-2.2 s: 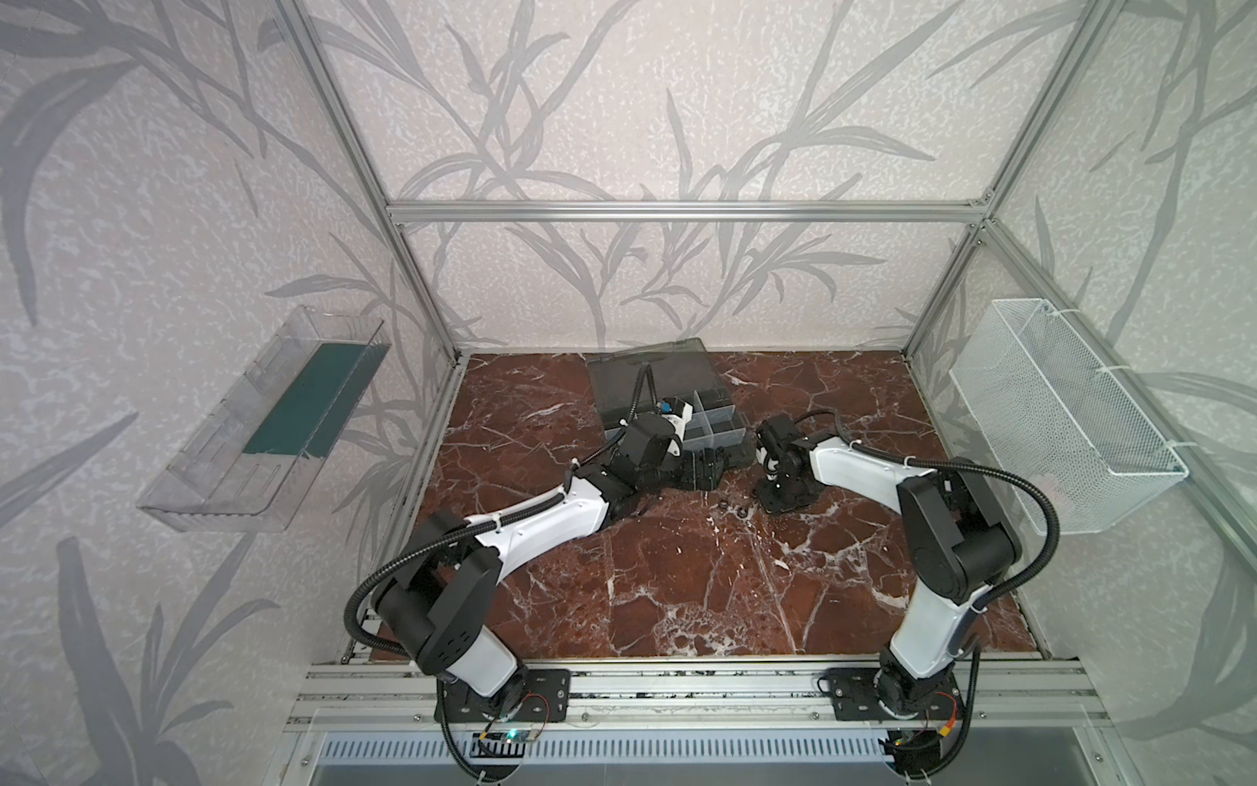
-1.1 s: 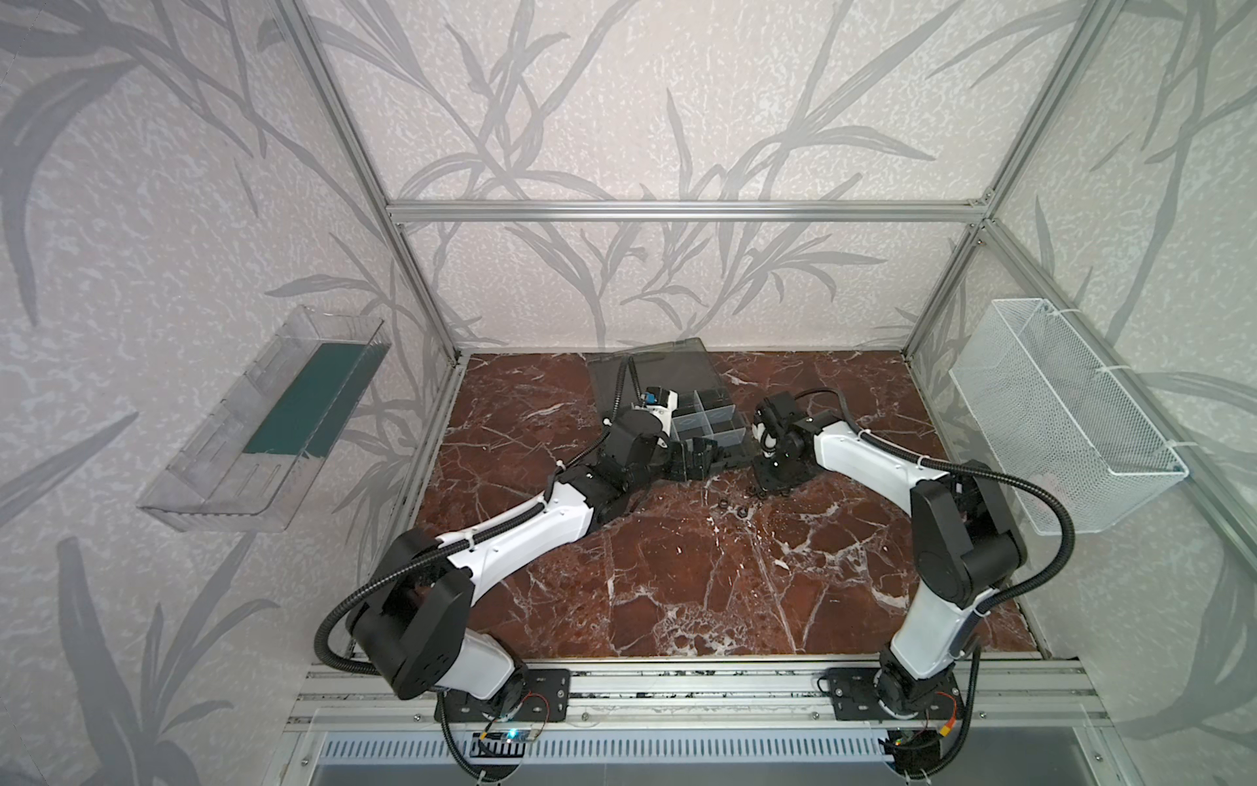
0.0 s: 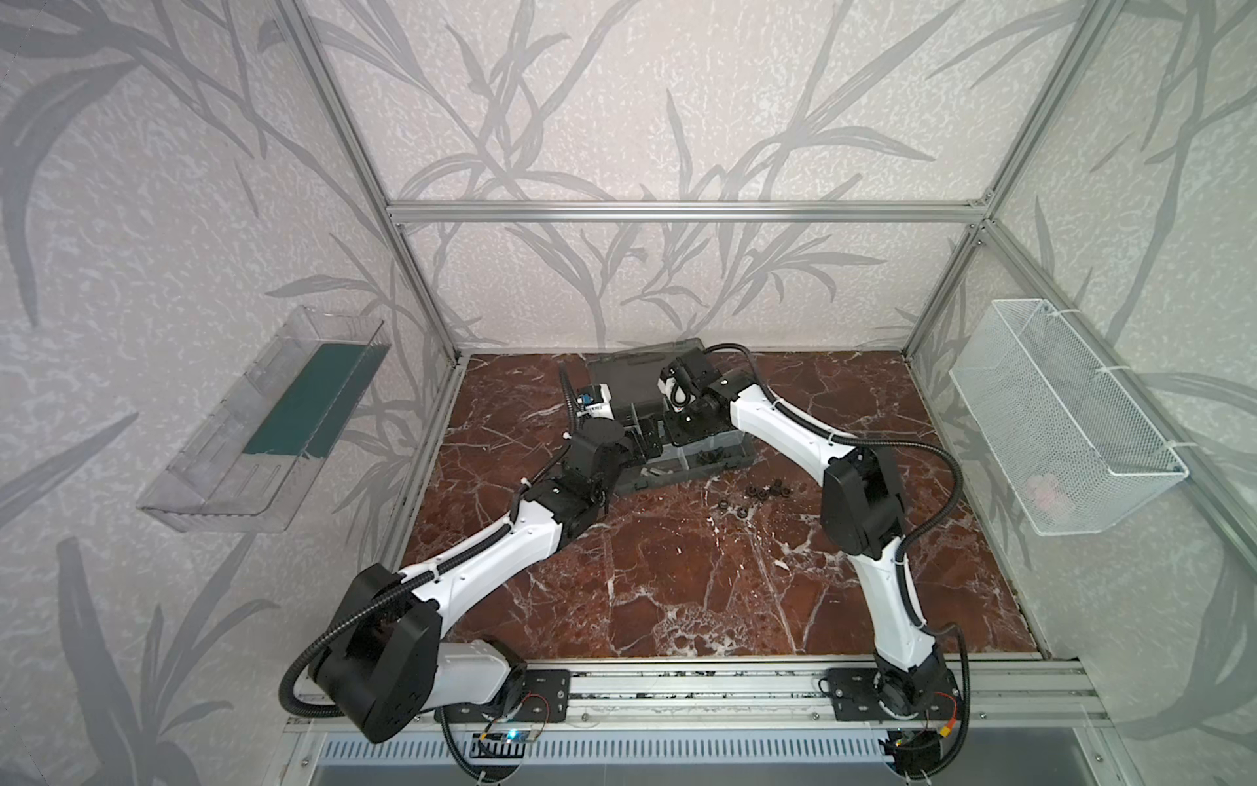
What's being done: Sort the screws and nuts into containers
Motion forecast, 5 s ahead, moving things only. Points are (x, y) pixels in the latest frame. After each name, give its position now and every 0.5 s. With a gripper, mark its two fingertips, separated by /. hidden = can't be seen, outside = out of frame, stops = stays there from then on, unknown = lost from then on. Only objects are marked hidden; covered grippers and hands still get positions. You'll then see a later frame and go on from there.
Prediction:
small black fastener: (778, 487) (778, 487) (778, 487) (778, 487) (778, 487) (778, 487) (778, 487) (778, 487) (778, 487) (774, 487) (765, 460)
robot's left gripper: (610, 426)/(655, 416) (609, 426)/(654, 415) (609, 426)/(653, 415) (619, 430)/(662, 420) (665, 443)/(702, 435) (682, 453)/(718, 447) stops
robot's right gripper: (667, 437)/(675, 434) (655, 441)/(666, 438) (652, 442)/(665, 438) (669, 437)/(684, 432) (751, 450)/(770, 447) (762, 479)/(780, 476) (769, 489)/(787, 487) (771, 491)/(783, 489) (769, 491)/(778, 489) (771, 491)/(775, 490) (761, 458)/(765, 457)

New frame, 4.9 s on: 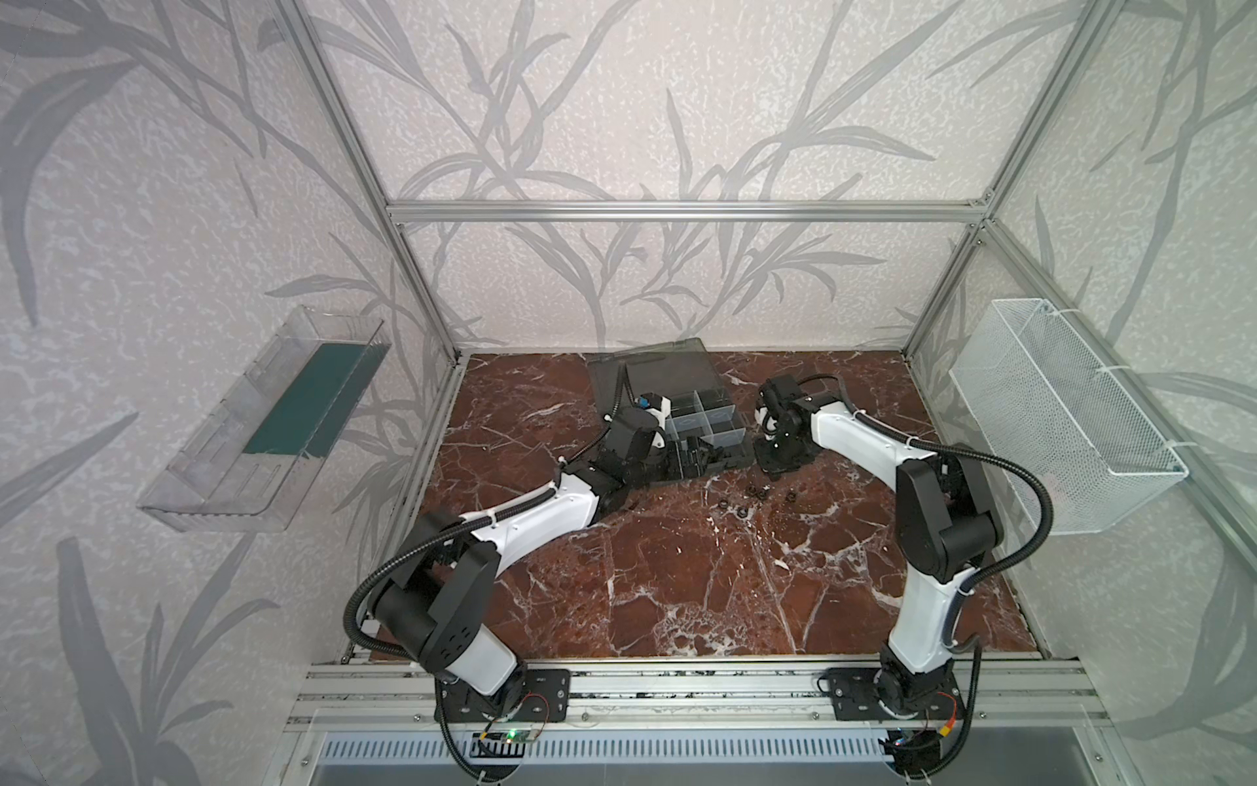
small black fastener: (770, 474) (747, 421) (738, 435) (736, 443) hidden hidden hidden hidden hidden hidden hidden
robot's left gripper: (675, 454)/(714, 450) (670, 447)/(709, 446) (670, 447)/(710, 446) (670, 448)/(710, 447) (670, 448)/(711, 448) (672, 448)/(712, 449) (694, 459)/(734, 465) (708, 472)/(749, 481) stops
robot's right gripper: (765, 470)/(769, 469) (735, 409)/(740, 409) (727, 433)/(731, 433) (727, 439)/(732, 439) (725, 439)/(734, 438) (737, 440)/(756, 439) (772, 457)/(819, 455) (787, 497)/(833, 496) (782, 498)/(808, 497) (780, 497)/(799, 496) (782, 497)/(794, 496)

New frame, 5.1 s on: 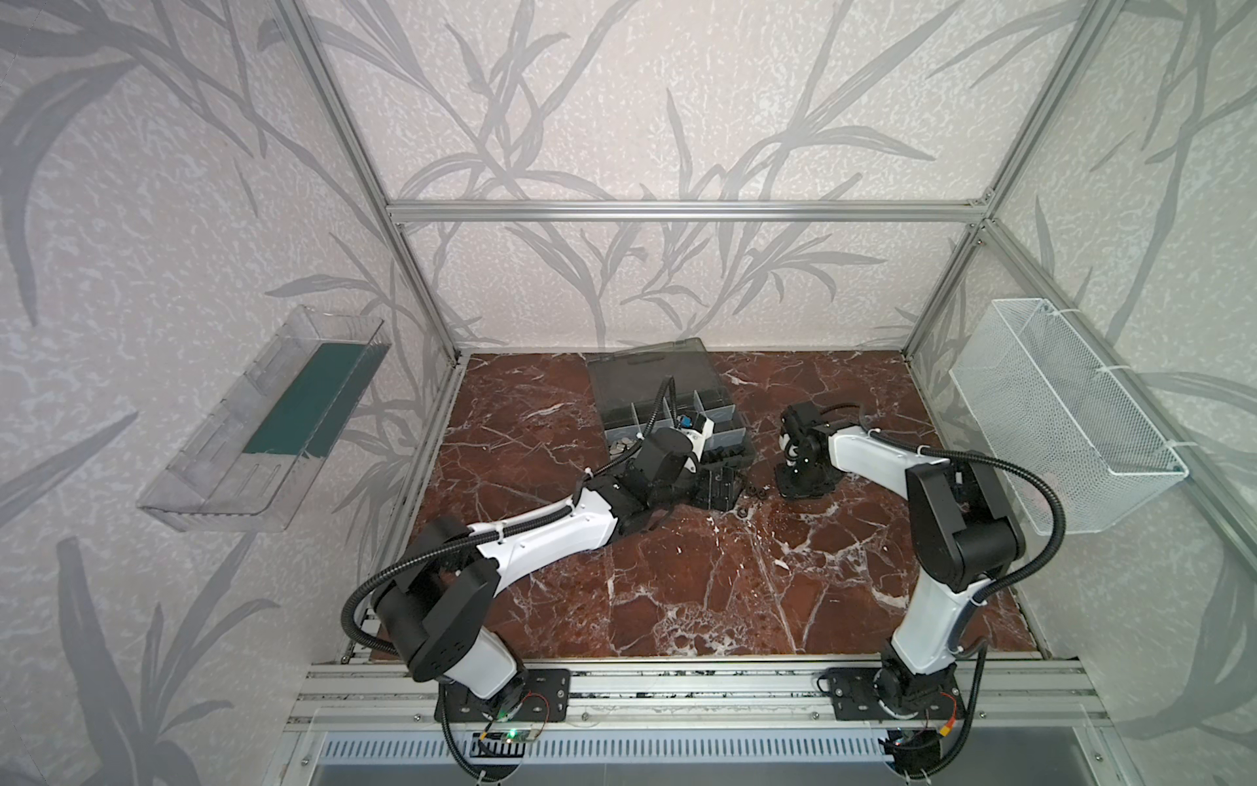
small black fastener: (792, 495) (782, 489) (751, 451) (720, 428) (708, 432) (696, 435) hidden hidden hidden hidden hidden
robot's left gripper: (707, 472)/(748, 482) (702, 470)/(743, 480) (673, 441)/(719, 452) (648, 428)/(695, 434) (646, 427)/(693, 433) (647, 428)/(693, 433) (647, 429)/(694, 434) (651, 431)/(697, 437) (668, 450)/(711, 455) (680, 455)/(722, 462) (679, 457)/(721, 464)
robot's right gripper: (783, 497)/(793, 496) (779, 491)/(788, 490) (751, 445)/(759, 444) (697, 420)/(705, 419) (682, 434)/(691, 432) (678, 434)/(691, 432) (680, 434)/(694, 431) (704, 428)/(724, 423) (756, 483)/(785, 475) (762, 498)/(786, 491) (753, 497)/(774, 490)

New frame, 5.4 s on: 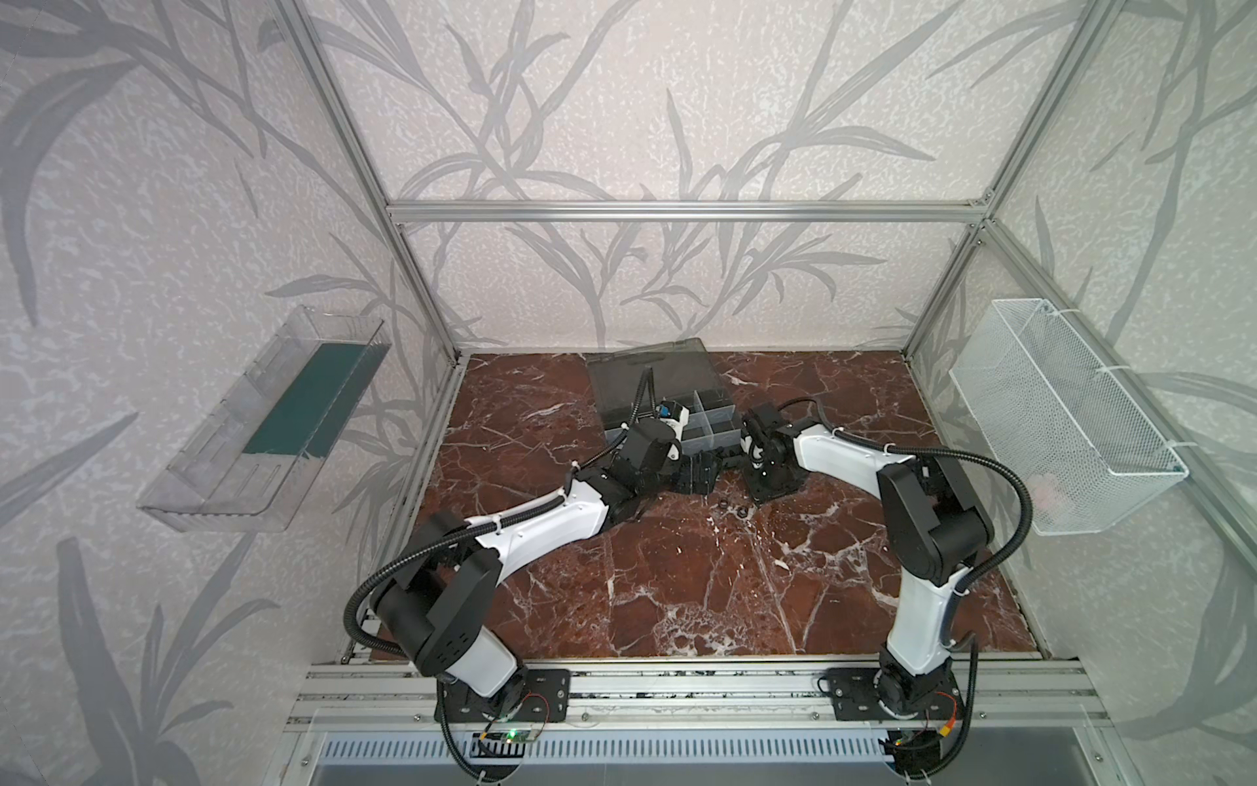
small black fastener: (762, 495) (762, 495) (762, 495) (760, 490) (748, 457) (724, 424) (701, 432) (699, 436) hidden hidden hidden
robot's left gripper: (680, 458)/(722, 464) (680, 458)/(722, 465) (680, 459)/(722, 465) (680, 459)/(722, 466) (668, 438)/(713, 448) (651, 427)/(697, 435) (652, 428)/(698, 436) (654, 429)/(699, 435) (656, 429)/(701, 436) (658, 431)/(703, 437) (666, 439)/(710, 446)
robot's right gripper: (752, 498)/(770, 492) (754, 497)/(766, 493) (756, 497)/(764, 494) (760, 498)/(768, 496) (744, 444)/(752, 442) (707, 419)/(715, 418) (688, 426)/(696, 425) (683, 428)/(695, 426) (685, 431)/(698, 428) (710, 412)/(735, 407) (752, 473)/(784, 466)

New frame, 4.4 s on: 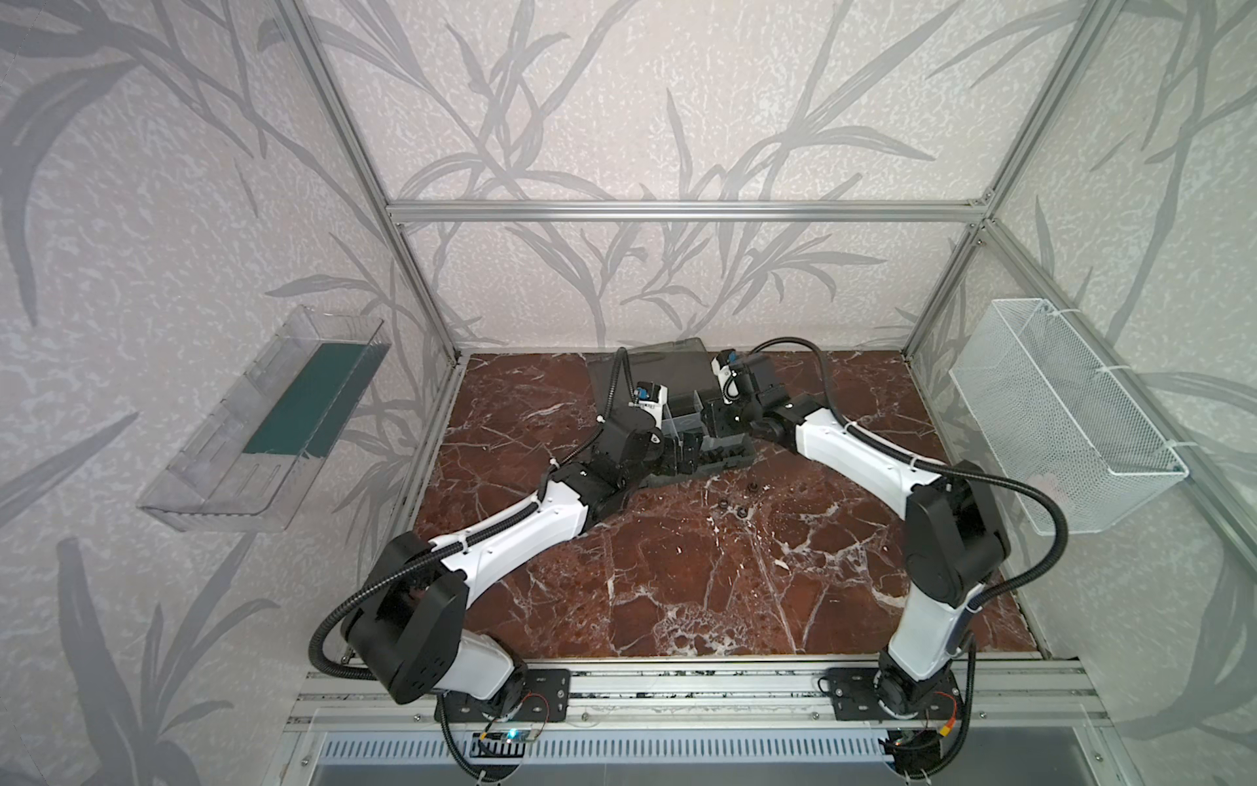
small black fastener: (754, 489) (754, 489) (754, 489) (754, 489) (754, 489) (751, 479) (743, 449) (729, 425) (704, 431) stops
robot's left gripper: (657, 430)/(702, 437) (663, 436)/(707, 443) (677, 454)/(719, 462) (678, 454)/(721, 463) (678, 455)/(721, 463) (678, 456)/(720, 465) (675, 454)/(718, 464) (664, 443)/(709, 456) stops
robot's right gripper: (702, 416)/(724, 412) (746, 466)/(779, 458) (747, 494)/(776, 487) (744, 487)/(766, 482) (746, 488)/(761, 484) (750, 487)/(758, 485) (745, 467)/(753, 465) (712, 415)/(719, 414) (683, 424)/(691, 423) stops

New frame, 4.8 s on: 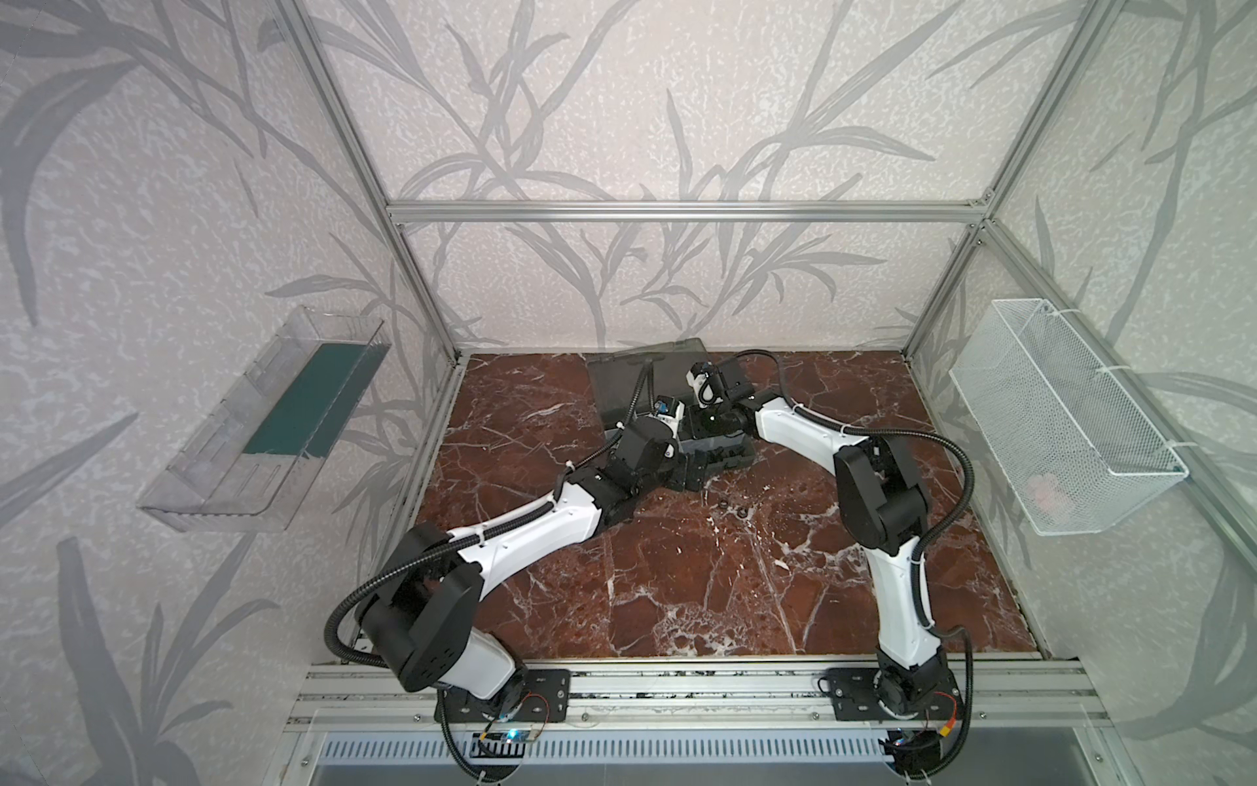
robot's left gripper: (665, 444)/(709, 456) (665, 444)/(709, 456) (662, 442)/(707, 455) (661, 440)/(706, 453) (663, 441)/(708, 454) (684, 457)/(727, 461) (674, 475)/(713, 466) (673, 470)/(711, 458) stops
robot's right gripper: (682, 425)/(691, 424) (683, 429)/(693, 428) (698, 429)/(719, 425) (731, 424)/(776, 416) (752, 476)/(797, 465) (745, 509)/(785, 497) (738, 512)/(769, 503) (733, 513)/(757, 506) (735, 518)/(754, 511) stops

